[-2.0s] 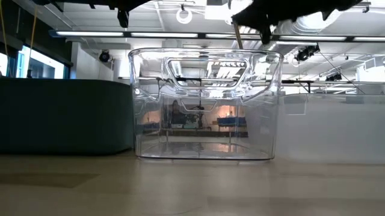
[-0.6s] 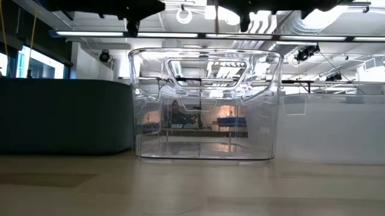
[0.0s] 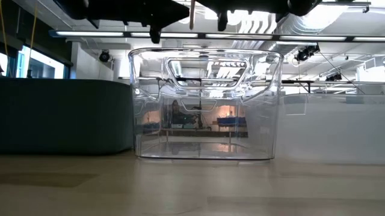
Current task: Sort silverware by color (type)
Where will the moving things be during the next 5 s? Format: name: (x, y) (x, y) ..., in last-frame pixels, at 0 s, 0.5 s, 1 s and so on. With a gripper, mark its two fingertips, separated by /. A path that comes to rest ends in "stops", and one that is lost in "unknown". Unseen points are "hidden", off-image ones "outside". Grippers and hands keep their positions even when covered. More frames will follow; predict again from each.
spoon with tan handle: (193, 4) (193, 4) (193, 3) (193, 4) (175, 3) (188, 11) (210, 20) (219, 46) (219, 103) (225, 141) (223, 142)
robot's left gripper: (189, 13)/(189, 11) (190, 19)/(190, 6) (205, 18)/(206, 8) (203, 19)/(203, 16) (182, 20)/(182, 17) (187, 21)/(186, 19) (197, 50)/(194, 50) (189, 95)/(185, 96) (187, 115)/(180, 117) (192, 112)/(184, 116) (200, 33)/(199, 32)
robot's right gripper: outside outside outside outside (226, 7)/(226, 21) (241, 7)/(243, 18) (245, 20)/(248, 29) (247, 24)/(250, 34) (247, 28)/(252, 37) stops

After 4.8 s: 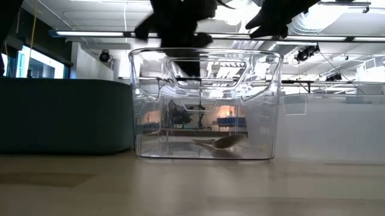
robot's left gripper: (197, 74)/(192, 74) outside outside outside outside outside outside stops
robot's right gripper: (248, 29)/(252, 37) (248, 27)/(251, 36) (244, 0)/(243, 14) (246, 4)/(246, 6) (238, 9)/(238, 10) (238, 9)/(238, 9) (238, 11)/(238, 11) (239, 12)/(239, 12) (239, 34)/(239, 34) (284, 101)/(284, 101) (294, 119)/(295, 119)

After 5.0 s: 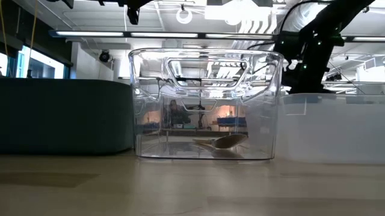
spoon with green handle: hidden hidden hidden hidden hidden (274, 103) (243, 61) (231, 12) (229, 2) stops
robot's left gripper: outside outside outside outside outside outside outside outside outside outside (165, 3)/outside
robot's right gripper: (294, 119)/(295, 119) (293, 131)/(304, 131) (292, 140)/(303, 139) (296, 140)/(297, 140) (297, 140)/(297, 140) (273, 112)/(273, 112) (239, 66)/(239, 66) outside stops

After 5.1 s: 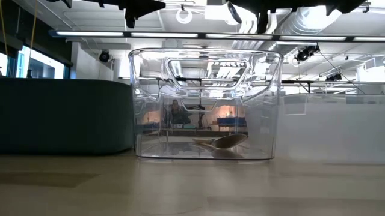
spoon with green handle: (229, 2) (229, 2) (229, 3) (229, 3) (230, 4) (229, 5) (228, 9) (219, 9) (181, 7) (149, 5) (142, 4)
robot's left gripper: (165, 4)/outside (165, 5)/outside outside outside outside outside outside outside outside outside outside
robot's right gripper: outside outside outside outside outside/(227, 0) outside/(227, 1) outside/(227, 4) outside/(242, 16) (272, 1)/(271, 18) outside/(260, 7) outside

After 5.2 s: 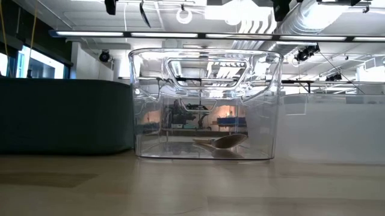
spoon with green handle: (142, 4) (142, 4) (131, 10) (103, 31) hidden hidden hidden hidden hidden hidden hidden
robot's left gripper: outside outside outside (113, 25)/(111, 23) (108, 67)/(105, 65) (100, 110)/(97, 110) (95, 120)/(87, 120) (94, 120)/(84, 120) (95, 121)/(76, 120) (95, 120)/(73, 119) (124, 44)/(114, 34)

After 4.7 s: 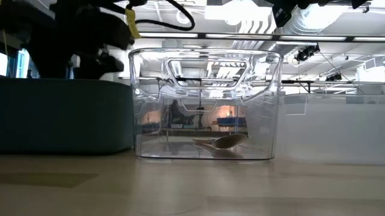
robot's left gripper: (84, 105)/(63, 101) outside outside outside outside outside outside outside outside outside outside
robot's right gripper: outside outside outside outside outside outside outside outside outside (257, 1)/(257, 1) (257, 7)/(257, 7)

